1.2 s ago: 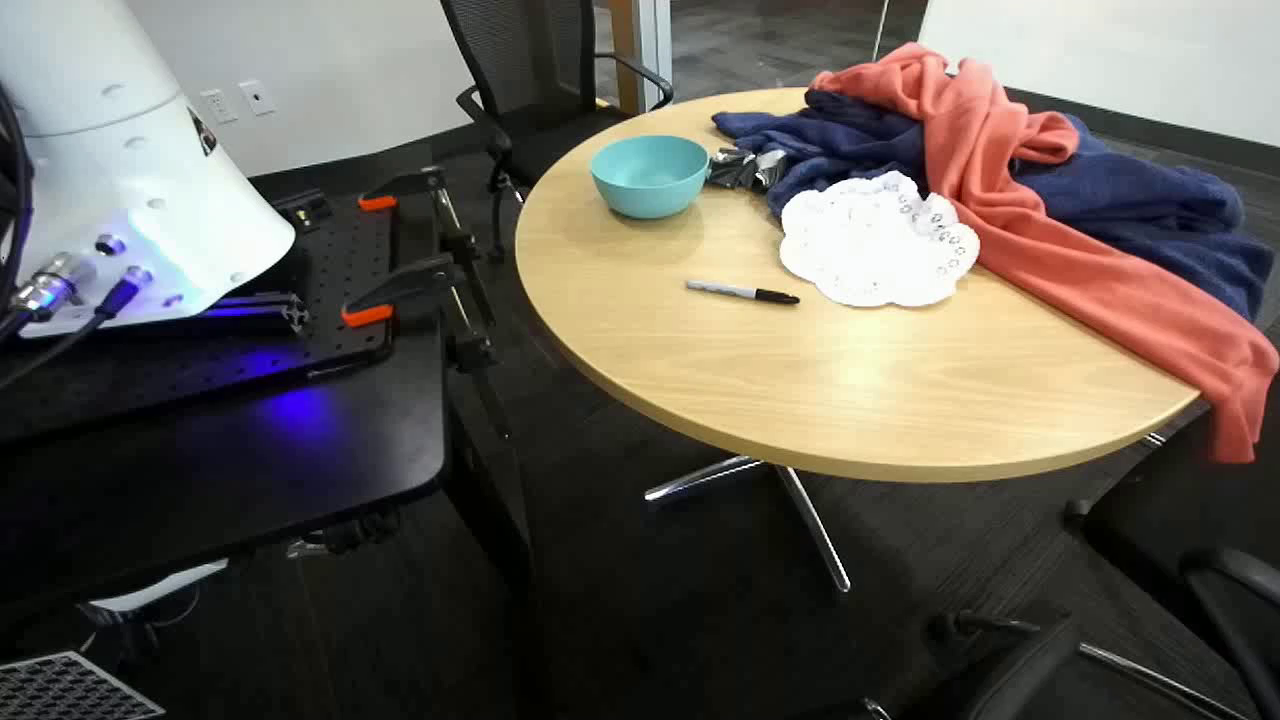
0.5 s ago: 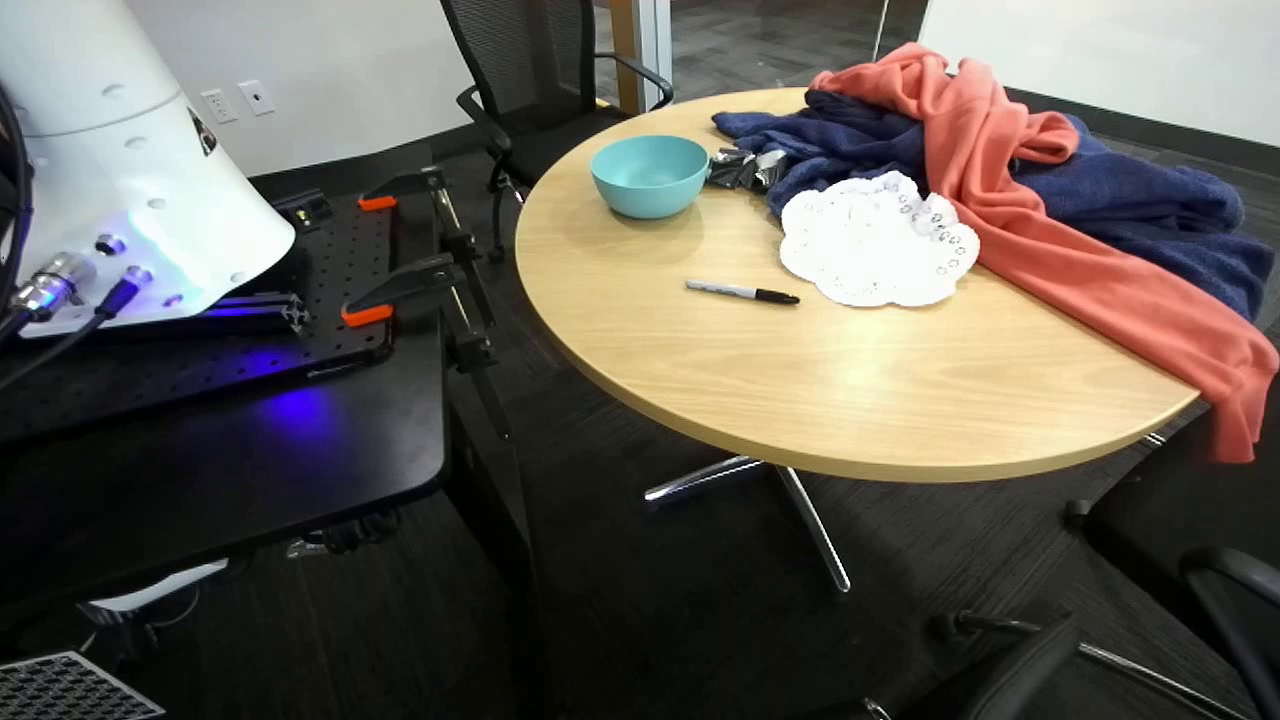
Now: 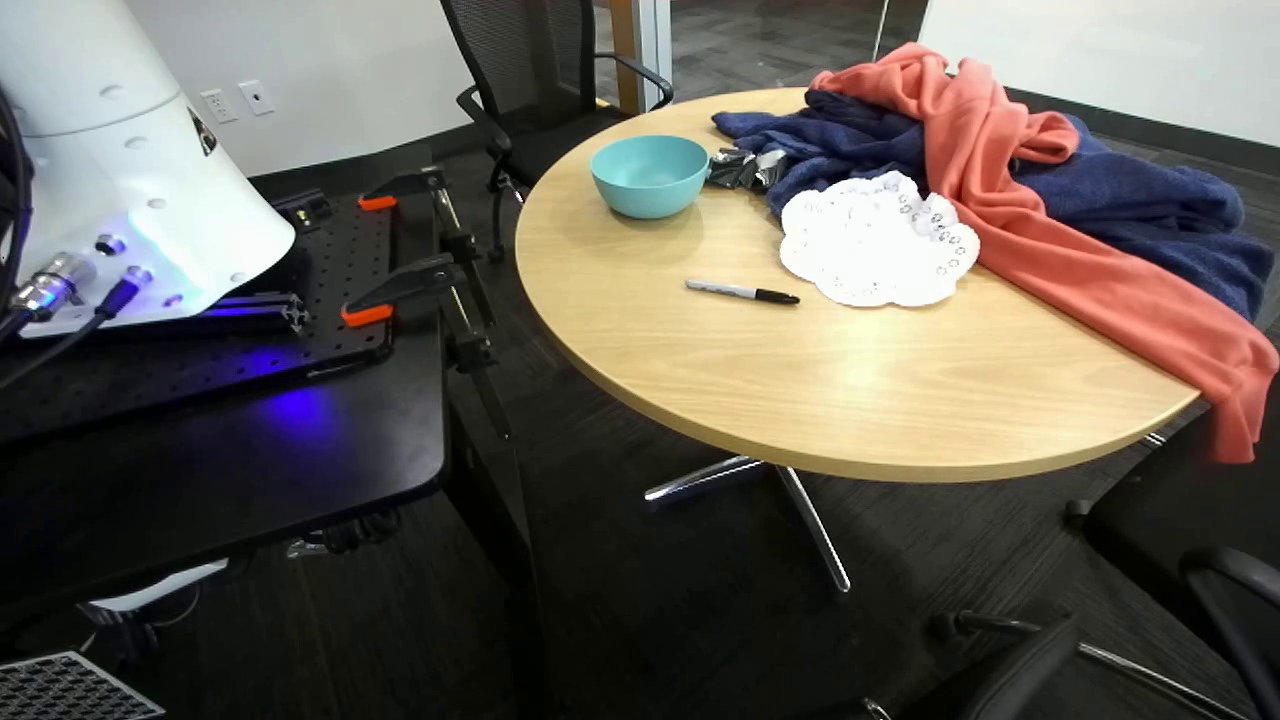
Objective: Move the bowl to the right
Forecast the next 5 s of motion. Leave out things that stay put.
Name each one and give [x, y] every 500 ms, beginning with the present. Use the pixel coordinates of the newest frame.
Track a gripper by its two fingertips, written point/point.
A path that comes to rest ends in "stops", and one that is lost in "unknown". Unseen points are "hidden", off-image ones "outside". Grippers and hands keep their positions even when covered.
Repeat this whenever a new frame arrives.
gripper: outside outside outside [636, 32]/[615, 8] [636, 34]/[615, 10] [657, 81]/[639, 53] [670, 137]/[653, 105] [676, 180]/[660, 146] [678, 211]/[664, 176] [676, 216]/[670, 200] [677, 204]/[676, 201]

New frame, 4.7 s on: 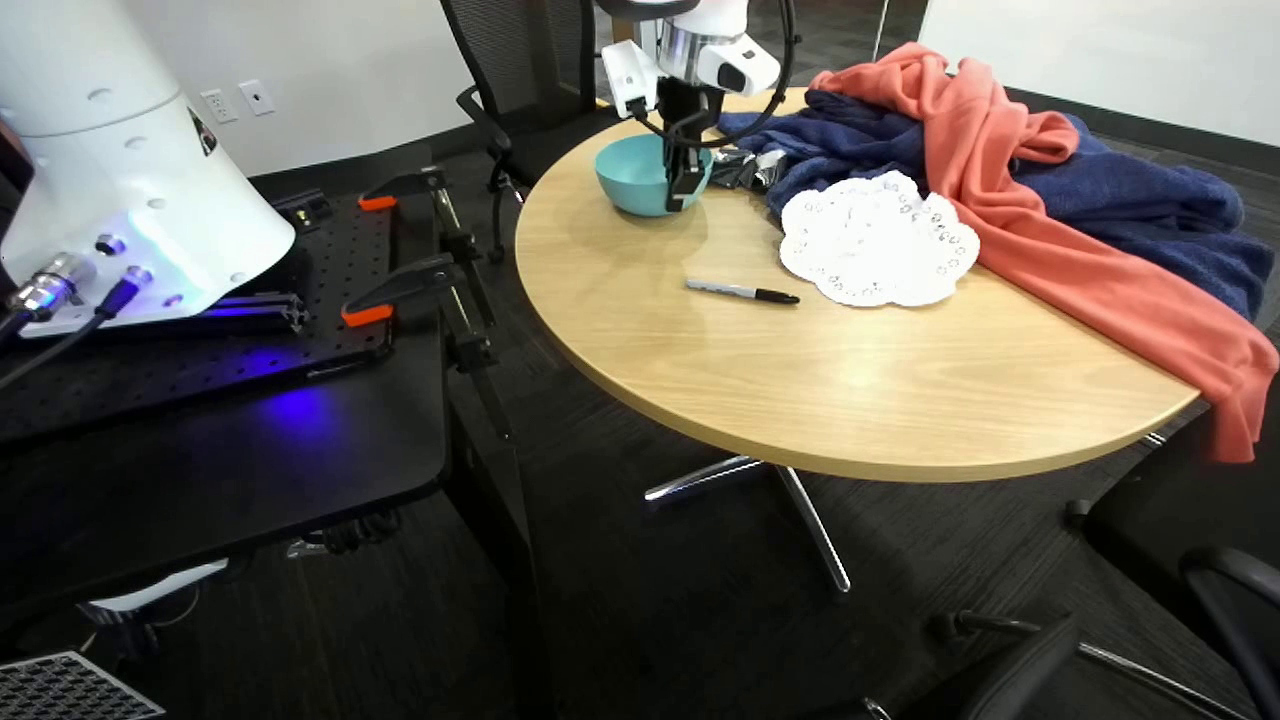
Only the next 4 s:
teal bowl: [654, 174] [676, 176] [693, 181] [712, 185] [783, 172] [878, 179] [908, 254] [917, 311] [917, 332]
small black and silver bundle: [746, 170] [762, 169] [772, 171] [782, 172] hidden [772, 180] [772, 180] hidden hidden
gripper: [674, 210]/[672, 204] [678, 201]/[677, 198] [681, 201]/[680, 198] [711, 216]/[711, 213] [757, 209]/[759, 205] [815, 225]/[819, 221] [826, 293]/[832, 289] [822, 348]/[828, 345] [812, 362]/[837, 350]

